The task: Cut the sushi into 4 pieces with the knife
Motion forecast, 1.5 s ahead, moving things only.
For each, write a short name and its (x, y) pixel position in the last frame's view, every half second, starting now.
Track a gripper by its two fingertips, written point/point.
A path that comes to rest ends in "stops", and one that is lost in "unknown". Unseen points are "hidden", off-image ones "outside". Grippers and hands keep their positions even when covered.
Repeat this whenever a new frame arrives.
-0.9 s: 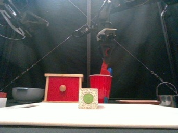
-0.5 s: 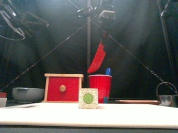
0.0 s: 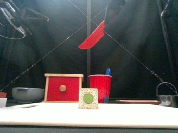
red plastic knife: (97, 34) (92, 31) (90, 32) (90, 36)
left gripper: (49, 19)/(48, 21) (51, 20)/(54, 28) (58, 26)/(61, 35) (68, 34)/(70, 43)
right gripper: (105, 26)/(104, 24) (106, 24)/(107, 25) (106, 27)/(107, 29) (104, 32)/(105, 34)

